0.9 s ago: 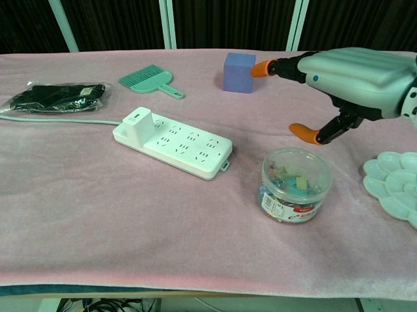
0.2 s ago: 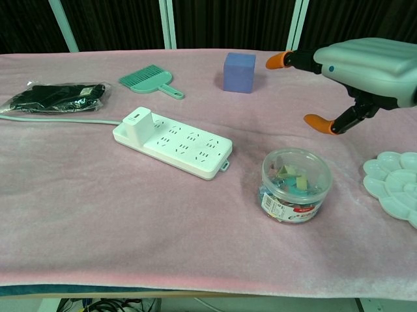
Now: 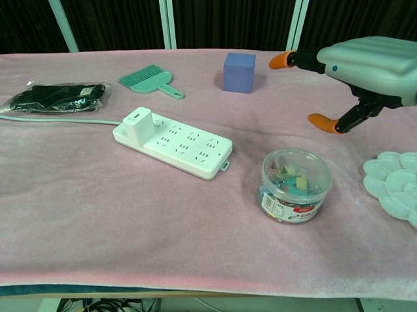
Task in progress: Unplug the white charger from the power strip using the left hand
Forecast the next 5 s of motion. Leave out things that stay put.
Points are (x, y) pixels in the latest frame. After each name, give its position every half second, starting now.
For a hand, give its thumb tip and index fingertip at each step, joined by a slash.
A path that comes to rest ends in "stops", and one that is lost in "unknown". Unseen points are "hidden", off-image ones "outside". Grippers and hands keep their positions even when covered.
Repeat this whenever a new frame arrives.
left robot hand: outside outside (98, 72)/(129, 0) (8, 116)/(64, 44) (32, 139)/(79, 74) (76, 151)/(117, 91) (108, 152)/(145, 97) (130, 150)/(163, 102) (134, 152)/(162, 116) (137, 150)/(160, 122) (137, 150)/(158, 122)
right robot hand: (308, 117)/(270, 65) (313, 109)/(271, 57) (290, 116)/(251, 71) (240, 139)/(204, 95) (210, 149)/(178, 115) (203, 161)/(172, 129) (202, 168)/(173, 137) (204, 170)/(174, 139) (210, 167)/(181, 136) (218, 167)/(190, 136) (210, 173)/(180, 142)

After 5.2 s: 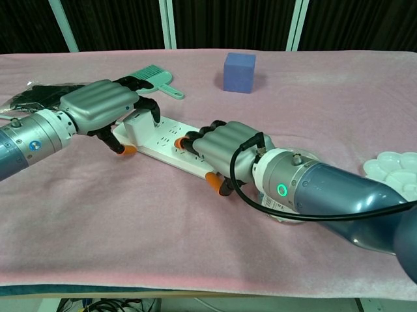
white charger: (139, 126) (140, 127) (141, 129) (141, 127) (140, 126) (139, 121) (140, 111) (137, 91) (87, 94) (43, 136) (23, 162)
left robot hand: (136, 150)/(158, 122) (137, 146)/(158, 124) (139, 149)/(158, 129) (139, 148)/(158, 129) (137, 147)/(155, 130) (135, 142)/(154, 125) (138, 133)/(157, 111) (139, 114)/(156, 88) (90, 120)/(110, 92) (37, 162)/(68, 118) (12, 169)/(48, 107)
right robot hand: (207, 175)/(176, 144) (208, 179)/(177, 150) (210, 179)/(179, 150) (212, 179)/(180, 149) (211, 180)/(178, 150) (211, 178)/(177, 148) (214, 177)/(180, 147) (216, 170)/(186, 144) (240, 121)/(213, 93) (333, 78)/(308, 35) outside

